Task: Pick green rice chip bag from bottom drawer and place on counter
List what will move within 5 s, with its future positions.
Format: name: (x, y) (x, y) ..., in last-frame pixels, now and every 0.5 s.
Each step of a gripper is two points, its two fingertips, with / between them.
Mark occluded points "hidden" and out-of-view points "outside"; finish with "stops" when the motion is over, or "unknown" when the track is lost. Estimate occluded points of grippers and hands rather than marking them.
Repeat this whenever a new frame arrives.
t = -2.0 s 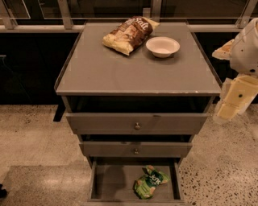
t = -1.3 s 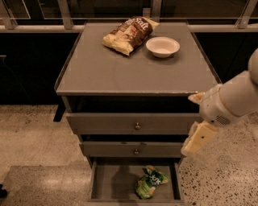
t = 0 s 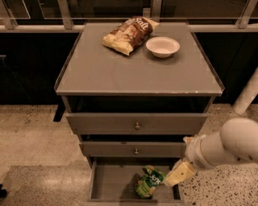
robot gripper: (166, 184)/(184, 139) (160, 192)/(180, 151) (156, 198)/(174, 160) (148, 203)/(165, 168) (143, 204)/(159, 175) (143, 204)/(157, 176) (141, 201)/(156, 171) (140, 197)/(154, 165) (139, 194)/(155, 162) (143, 185)/(161, 158) (144, 183)/(162, 157)

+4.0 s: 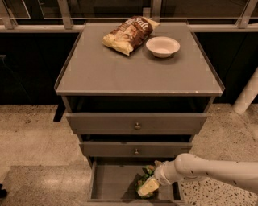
robot gripper: (139, 194)/(155, 162) (143, 185)/(161, 158) (144, 183)/(162, 157) (142, 184)/(160, 158) (141, 185)/(158, 160) (142, 184)/(159, 161) (147, 181)/(163, 160) (150, 180)/(166, 161) (151, 181)/(165, 164) (152, 183)/(165, 167) (151, 185)/(162, 171)

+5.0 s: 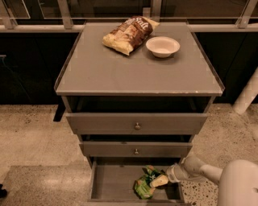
robot gripper: (151, 185)/(162, 171) (149, 187)/(159, 172) (147, 188)/(157, 173) (143, 188)/(153, 171) (144, 185)/(152, 172) (146, 183)/(150, 174) (147, 181)/(149, 176) (147, 181)/(149, 176) (147, 182)/(150, 177) (149, 182)/(151, 178) (151, 183)/(154, 177)

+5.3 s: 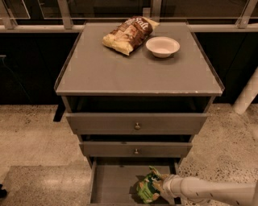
green rice chip bag: (150, 186) (150, 181) (150, 181) (150, 177) (152, 167) (153, 160) (153, 157) (157, 134) (162, 113) (160, 99) (159, 85)
robot gripper: (153, 183)/(155, 177) (153, 177)/(156, 171) (153, 177)/(156, 171) (153, 173)/(156, 166) (156, 163)/(159, 155) (157, 155)/(161, 148) (158, 152)/(161, 145) (165, 129)/(168, 120) (171, 106)/(173, 97) (168, 92)/(172, 82) (166, 77)/(170, 67)

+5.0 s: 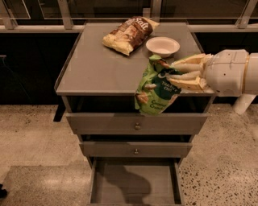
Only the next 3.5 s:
green rice chip bag: (159, 85) (169, 74) (179, 63) (189, 54) (195, 55) (197, 57) stops
robot gripper: (166, 77)/(170, 67) (176, 65)/(180, 55) (187, 54)/(191, 43) (197, 44)/(200, 34) (202, 44)/(206, 35) (205, 46)/(208, 38) (204, 47)/(208, 39) (200, 55)/(210, 37)

